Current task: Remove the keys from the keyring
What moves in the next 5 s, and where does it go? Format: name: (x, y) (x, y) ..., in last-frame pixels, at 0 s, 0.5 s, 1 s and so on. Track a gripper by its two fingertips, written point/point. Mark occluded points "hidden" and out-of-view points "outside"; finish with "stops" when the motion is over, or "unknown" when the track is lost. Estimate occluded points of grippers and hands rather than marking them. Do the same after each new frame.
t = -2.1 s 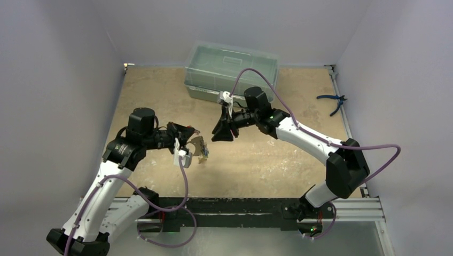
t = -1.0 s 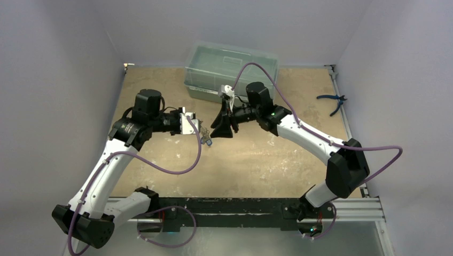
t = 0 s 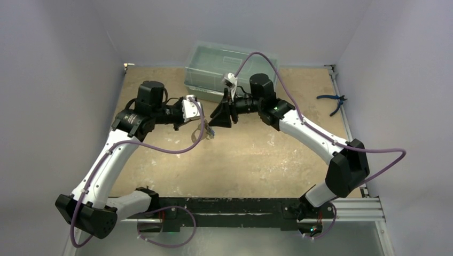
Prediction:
keyring with keys and metal tag: (203, 132) (207, 133) (205, 136) (206, 136) (212, 142) (212, 142) (212, 147) (213, 152) (210, 151) stops
robot's left gripper: (199, 116)/(200, 117) (200, 114)/(200, 115) (200, 114)/(200, 115) (199, 116)/(200, 117) (199, 123)/(199, 124) (200, 125)/(200, 126) (203, 128)/(203, 129) (204, 133)/(204, 134) (203, 133)/(203, 134) (204, 133)/(204, 134) (207, 133)/(207, 134)
robot's right gripper: (209, 123)/(210, 116) (205, 123)/(207, 116) (204, 120)/(205, 118) (206, 121)/(206, 121) (210, 125)/(210, 125) (210, 128)/(210, 128) (212, 137)/(212, 137) (212, 141)/(212, 141) (210, 142)/(210, 142) stops

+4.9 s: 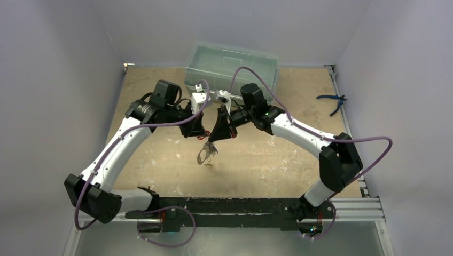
keyring with keys and metal tag: (207, 151) (209, 152) (206, 144) (209, 151) (210, 160) (213, 152) (214, 148) (214, 151) (214, 149) (215, 148) (213, 160)
robot's left gripper: (207, 133)/(207, 133) (210, 133)/(210, 134) (207, 130)/(207, 130) (208, 131)/(209, 132) (209, 125)/(211, 130) (200, 124)/(202, 128) (208, 134)/(208, 138) (213, 135)/(214, 138) (213, 136)/(214, 138) (214, 136)/(214, 137) (212, 141)/(212, 142)

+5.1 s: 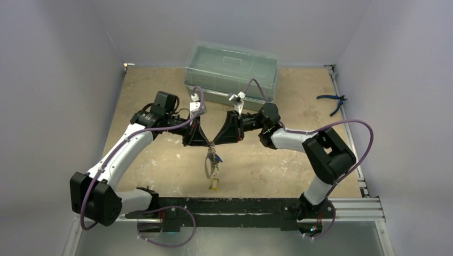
keyring with keys and metal tag: (212, 163) (203, 161) (199, 162) stops
robot's left gripper: (210, 143)/(210, 144) (203, 148)/(203, 149) (202, 152)/(201, 153) (202, 153)/(201, 154) (201, 154)/(200, 155) (201, 155)/(201, 156) (202, 155)/(201, 156) (202, 155)/(202, 156) (203, 155)/(202, 156) (199, 152)/(199, 153) (200, 153)/(199, 154)
robot's right gripper: (214, 142)/(213, 140) (217, 139)/(216, 134) (213, 144)/(210, 136) (209, 141)/(206, 134) (213, 150)/(208, 135) (210, 155)/(205, 143) (206, 157)/(201, 147) (205, 155)/(203, 153) stops

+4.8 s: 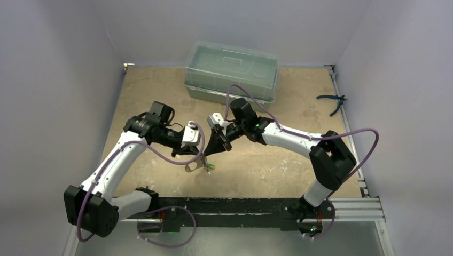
keyring with keys and metal tag: (199, 164) (203, 165) stops

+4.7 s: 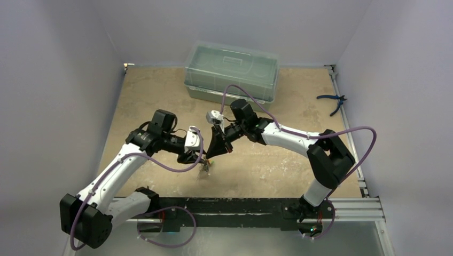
robot's right gripper: (206, 156)/(206, 156) (206, 156)/(206, 156) (206, 157)/(206, 156) (209, 154)/(209, 153) (213, 156)/(213, 156) (211, 154)/(211, 154) (209, 154)/(209, 153) (210, 154)/(210, 154) (215, 156)/(215, 156) (218, 157)/(218, 156) (216, 156)/(210, 143)

